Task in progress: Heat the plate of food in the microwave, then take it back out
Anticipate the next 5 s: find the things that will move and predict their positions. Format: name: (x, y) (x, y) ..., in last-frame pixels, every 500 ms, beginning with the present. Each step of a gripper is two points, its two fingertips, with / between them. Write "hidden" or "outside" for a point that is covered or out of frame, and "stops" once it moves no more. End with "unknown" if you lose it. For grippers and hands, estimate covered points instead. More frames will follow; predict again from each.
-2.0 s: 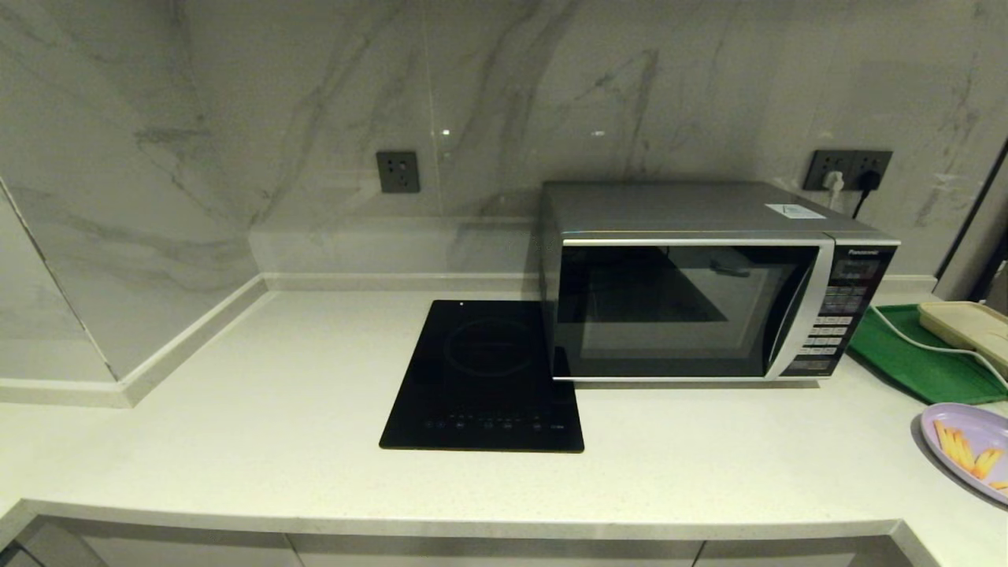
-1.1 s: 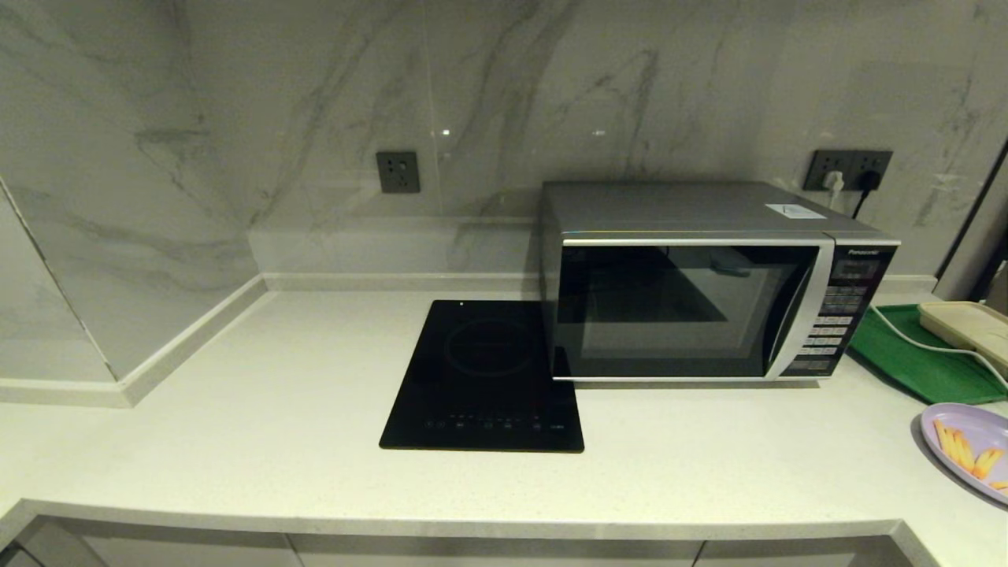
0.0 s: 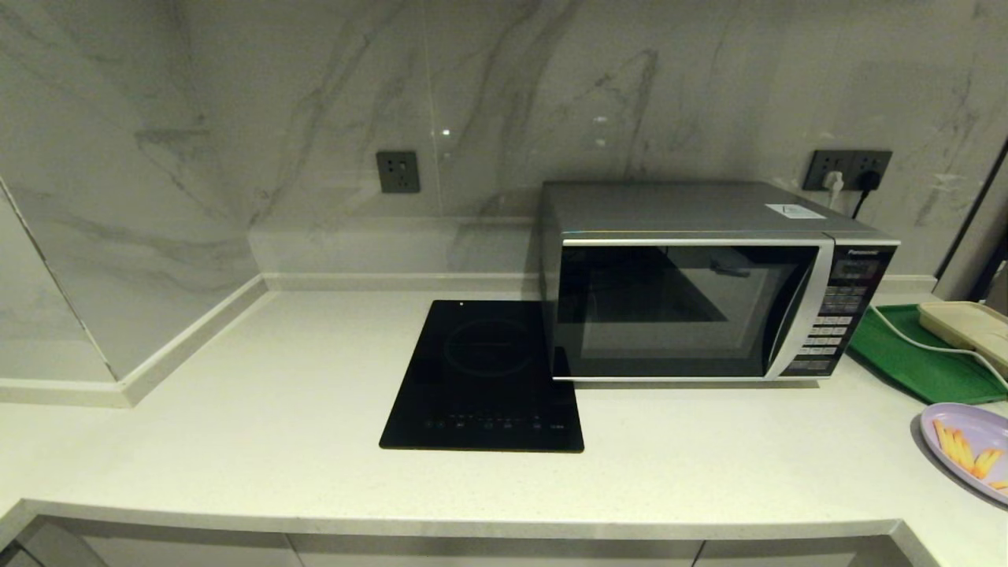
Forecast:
robot's right gripper: outside outside outside (870, 302)/(907, 299) (811, 320)/(880, 325) (800, 313)/(876, 321) (806, 304)/(882, 313) (807, 303)/(881, 314) (808, 317)/(880, 332) (813, 328)/(883, 350) (832, 322)/(907, 348)

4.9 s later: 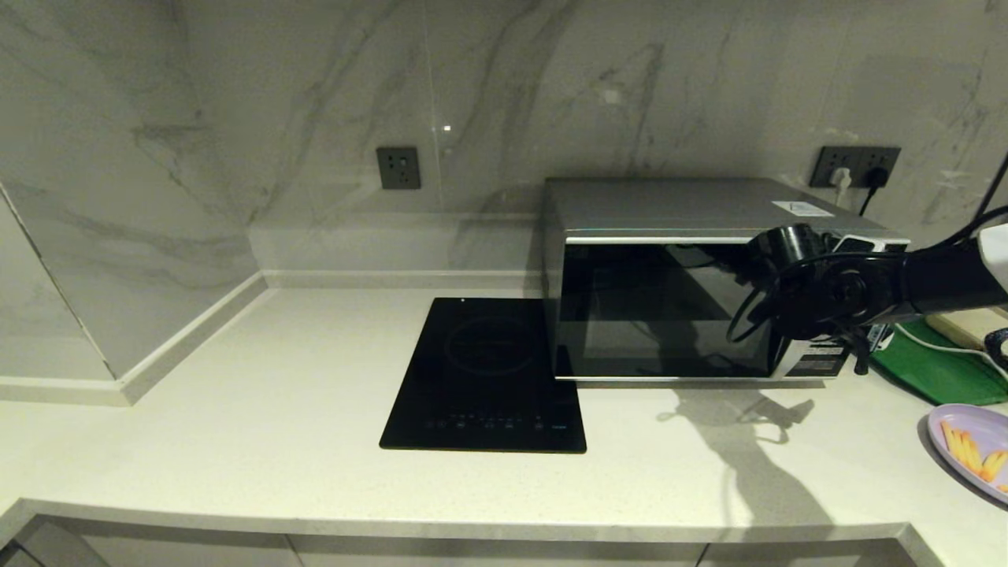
microwave door: (696, 310) (717, 324) (729, 335) (731, 339) (731, 339) (731, 339) (733, 341) (737, 346) (748, 368) (742, 391) (688, 401)
robot's right gripper: (823, 322)/(894, 346) (867, 338)/(952, 369) (777, 376)/(858, 387) (830, 344)/(834, 345) (871, 263)/(873, 264) (852, 233)/(854, 234) (852, 267)/(854, 268) (853, 290)/(855, 291) (866, 319)/(868, 320) (894, 334)/(896, 335) (860, 374)/(862, 374)

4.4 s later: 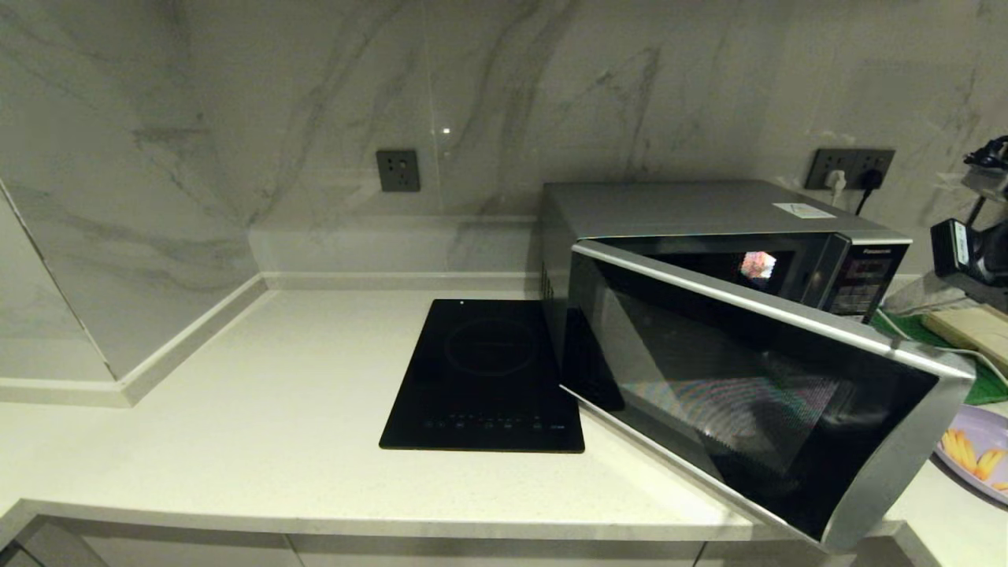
microwave door: (753, 389) (699, 399) (645, 409) (600, 419) (613, 420) stops
robot's right gripper: (889, 324)/(891, 325) (870, 366)/(872, 367) (837, 406)/(839, 406) (819, 431)/(820, 431) (718, 453)/(720, 453) (700, 458)/(702, 457) (696, 459)/(698, 458) (709, 435)/(711, 434) (841, 383)/(844, 384) outside outside

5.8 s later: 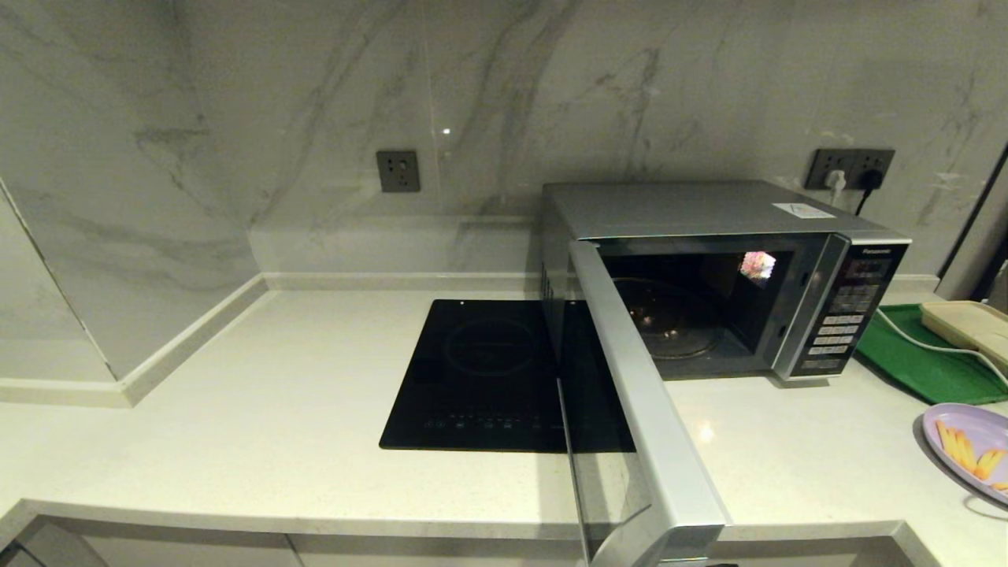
purple plate of food: (992, 457) (992, 457) (992, 457) (992, 457) (992, 457) (999, 458) (1001, 460) (1000, 463) (999, 465) (976, 459) (947, 444)

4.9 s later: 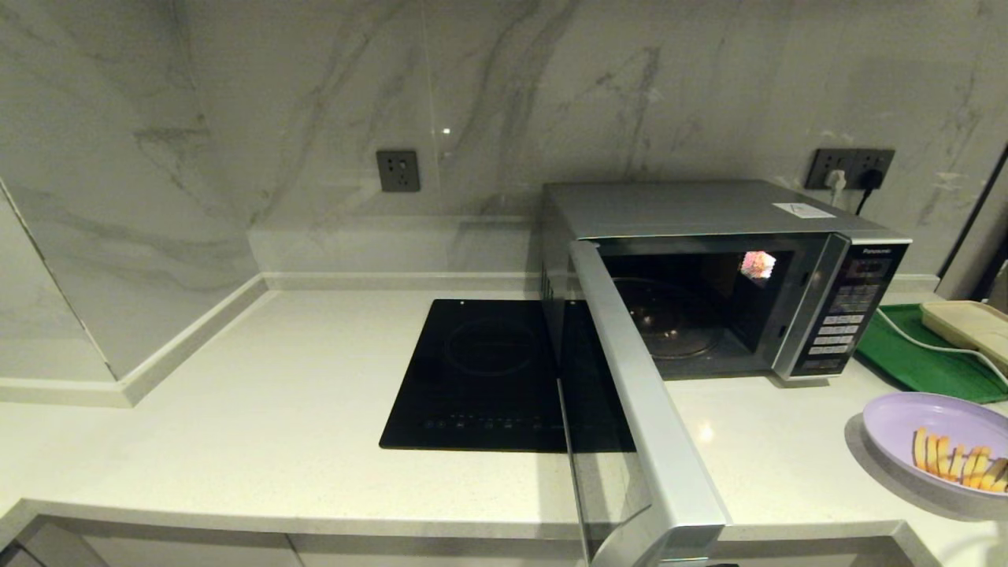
purple plate of food: (951, 446) (916, 429) (839, 393) (760, 356) (707, 332) (679, 325) (661, 321) (655, 314) stops
robot's right gripper: outside (1005, 483)/(1006, 485) (950, 459)/(952, 461) (838, 404)/(839, 406) (771, 378)/(773, 380) (738, 375)/(739, 377) (718, 367)/(719, 368) (715, 358)/(716, 360) stops

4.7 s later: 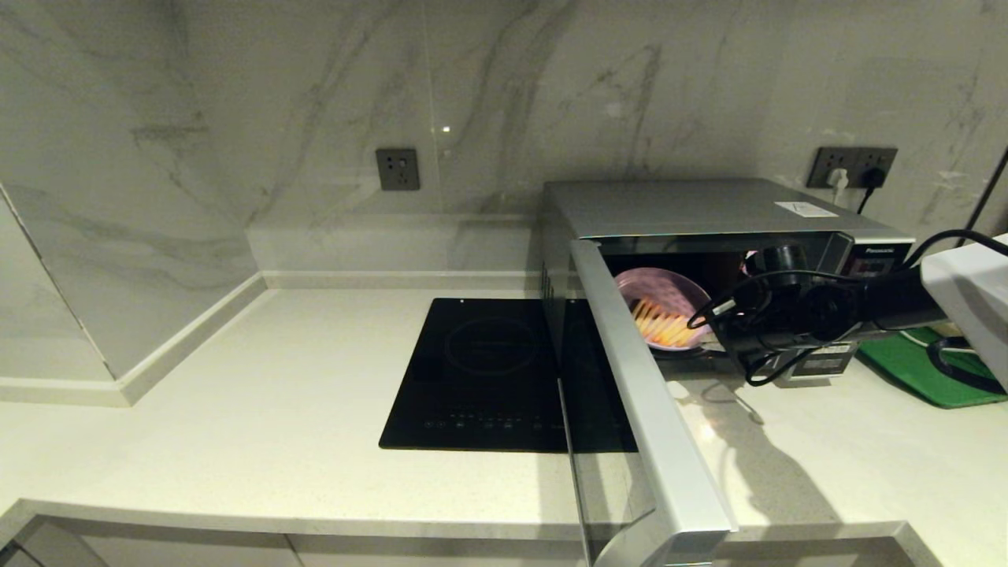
robot's right gripper: (713, 353)/(714, 354) (712, 355)/(713, 356) (707, 350)/(717, 365) (703, 332)/(726, 366) (707, 313)/(734, 354) (733, 336)/(758, 365) (846, 403)/(848, 405) (982, 449)/(983, 450) (839, 411)/(841, 411) (706, 506)/(708, 503) (621, 562)/(624, 558)

